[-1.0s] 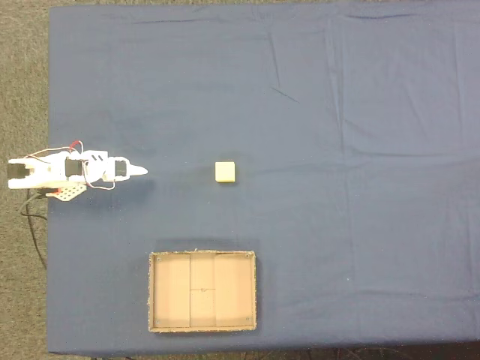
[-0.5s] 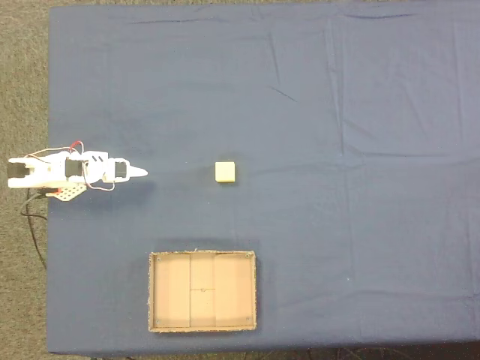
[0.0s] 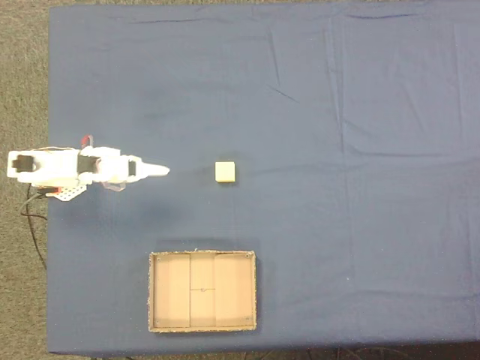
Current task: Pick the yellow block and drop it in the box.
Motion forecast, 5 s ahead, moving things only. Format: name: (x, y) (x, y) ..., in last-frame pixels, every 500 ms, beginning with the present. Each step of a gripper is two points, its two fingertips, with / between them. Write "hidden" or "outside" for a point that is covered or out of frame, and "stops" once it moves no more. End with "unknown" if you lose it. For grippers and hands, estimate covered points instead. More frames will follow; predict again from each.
yellow block: (225, 172) (225, 172) (225, 172) (222, 175) (163, 278) (187, 282) (196, 292) (201, 298) stops
gripper: (152, 174)/(134, 178) (204, 185)/(177, 188) (217, 174)/(192, 180) (216, 176)/(203, 180) (165, 279)/(157, 278) (185, 282)/(173, 280) (183, 285)/(159, 281) (157, 165)/(156, 165) (148, 166)/(148, 166) (148, 170)/(148, 170) (148, 170)/(148, 170)

